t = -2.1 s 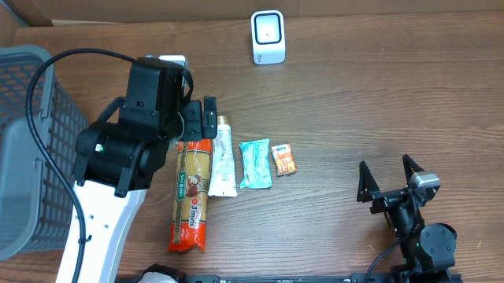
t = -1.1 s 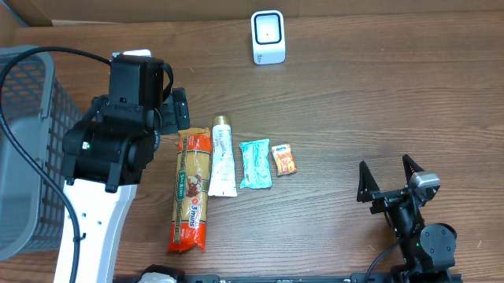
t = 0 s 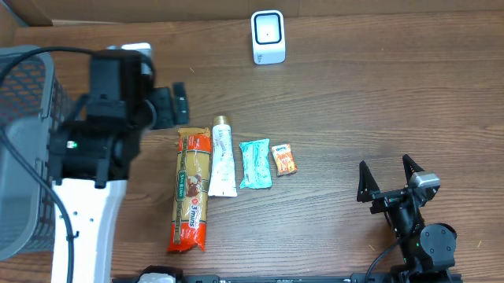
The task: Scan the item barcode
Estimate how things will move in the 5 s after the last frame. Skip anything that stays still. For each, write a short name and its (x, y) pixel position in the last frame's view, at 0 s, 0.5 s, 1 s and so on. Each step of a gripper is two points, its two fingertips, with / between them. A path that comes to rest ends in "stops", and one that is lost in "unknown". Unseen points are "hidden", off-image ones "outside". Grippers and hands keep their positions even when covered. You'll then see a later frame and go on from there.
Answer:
left gripper: (179, 84)/(183, 122) (116, 82)/(122, 120) (110, 84)/(114, 121) (107, 85)/(109, 122) stops
right gripper: (362, 162)/(406, 156) (362, 162)/(406, 156) (362, 162)/(406, 156) (362, 162)/(406, 156) (362, 162)/(406, 156) (356, 165)/(398, 156) (352, 168)/(384, 158) (351, 168)/(370, 161) (351, 169)/(356, 164) (350, 170)/(350, 166) (349, 170)/(349, 166)

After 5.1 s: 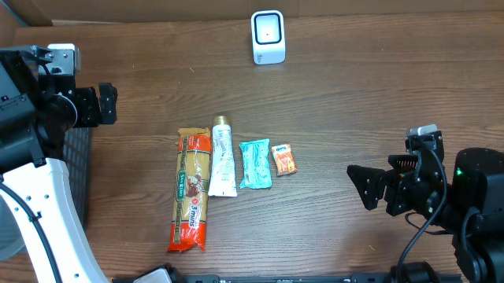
small orange packet: (284, 160) (284, 160) (284, 160) (284, 160) (284, 160) (284, 160) hidden hidden hidden (281, 134) (285, 142)
right gripper: (349, 171)/(349, 167) (349, 165)/(349, 160) (331, 142)/(330, 138) (301, 142)/(300, 138) (288, 149)/(286, 144) (284, 149)/(284, 143) (281, 164)/(283, 146) (281, 175)/(284, 149) (283, 172)/(284, 150) (282, 150)/(281, 139) (286, 141)/(284, 137)

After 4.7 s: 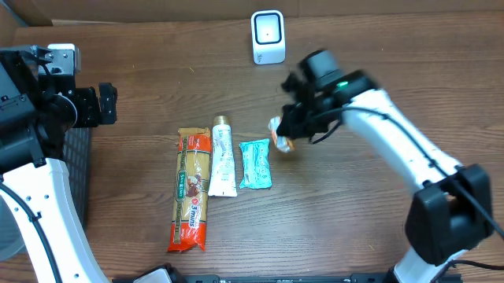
small orange packet: (281, 134) (288, 146) (297, 154) (295, 153) (294, 153) (292, 153) (300, 125) hidden hidden (272, 12) hidden
right gripper: (281, 135)/(279, 130) (290, 145)/(287, 141) (307, 156)/(306, 151) (313, 141)/(311, 139) (299, 157)/(296, 153) (297, 159)/(295, 156) (305, 133)/(303, 129) (293, 53)/(291, 49) (276, 9)/(278, 6) (270, 15)/(275, 14) (269, 22)/(274, 20)

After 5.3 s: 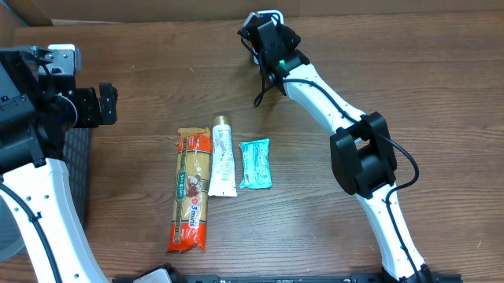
small orange packet: hidden (303, 13) (380, 87) (376, 132) (376, 133) hidden hidden (376, 133) stops
teal packet: (255, 164) (255, 164) (255, 164) (255, 164) (255, 164) (255, 164) (254, 162) (254, 161) (289, 131) (291, 143) (291, 143)
right gripper: (268, 24)/(272, 23) (310, 21)/(309, 16) (381, 92)/(379, 86) (371, 130)/(368, 126) (326, 96)/(324, 91) (264, 140)/(261, 134) (265, 145)/(262, 139) (266, 151)/(263, 143) (310, 125)/(307, 120) (312, 154)/(294, 149) (317, 135)/(306, 130)

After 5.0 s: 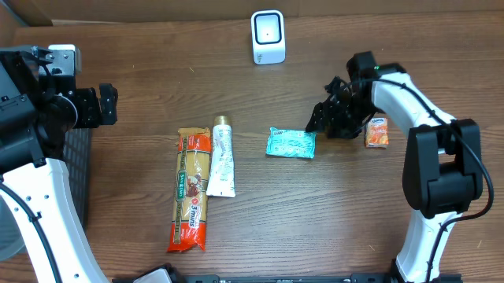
teal packet: (291, 143) (289, 145) (295, 137) (307, 100) (303, 44) hidden (287, 9) (277, 16) (273, 18) (269, 21) hidden
right gripper: (317, 135)/(306, 130) (298, 141)/(294, 137) (307, 137)/(304, 133) (321, 100)/(318, 96) (309, 50)/(307, 45) (288, 2)/(292, 1) (280, 12)/(285, 10) (274, 17)/(279, 16) (270, 20)/(275, 19) (266, 22)/(272, 21) (271, 16)/(276, 14)

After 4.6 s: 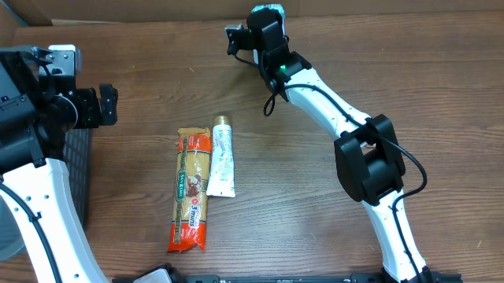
teal packet: (268, 21) hidden hidden (333, 94) (359, 124) (363, 122) stops
white tube with gold cap: (222, 157) (222, 157) (222, 157) (222, 157) (222, 157) (222, 157) (222, 158) (223, 160) (223, 162) (237, 159) (259, 153)
right gripper: (265, 23)/(271, 22) (273, 15)/(278, 12) (291, 23)/(295, 20) (346, 92)/(344, 86) (362, 119)/(359, 114) (334, 106)/(331, 101) (304, 101)/(303, 94) (271, 128)/(275, 115) (238, 155)/(246, 137) (236, 163)/(246, 147) (253, 159)/(265, 149)

